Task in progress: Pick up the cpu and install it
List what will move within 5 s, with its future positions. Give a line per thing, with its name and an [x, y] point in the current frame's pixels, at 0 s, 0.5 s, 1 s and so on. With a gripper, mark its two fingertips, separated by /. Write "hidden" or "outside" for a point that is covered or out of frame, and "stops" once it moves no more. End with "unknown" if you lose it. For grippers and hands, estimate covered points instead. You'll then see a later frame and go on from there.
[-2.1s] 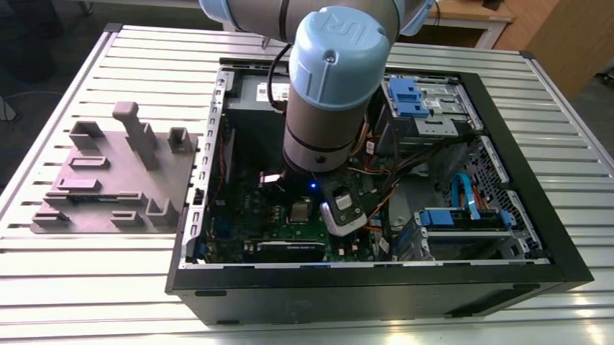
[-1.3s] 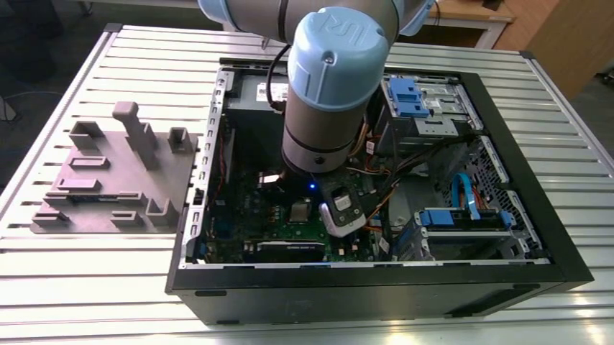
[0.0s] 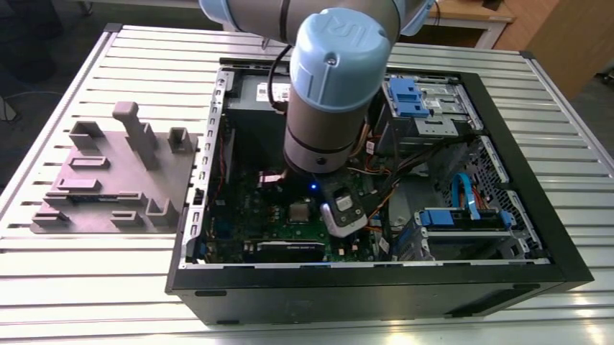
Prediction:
gripper: [315, 215]/[291, 214] [317, 214]/[290, 213] [318, 212]/[290, 210] [314, 209]/[295, 208] [308, 207]/[301, 206] [305, 206]/[305, 206] [305, 206]/[305, 206] [307, 207]/[302, 207] [312, 209]/[296, 208] [316, 209]/[292, 208] [320, 209]/[288, 208]

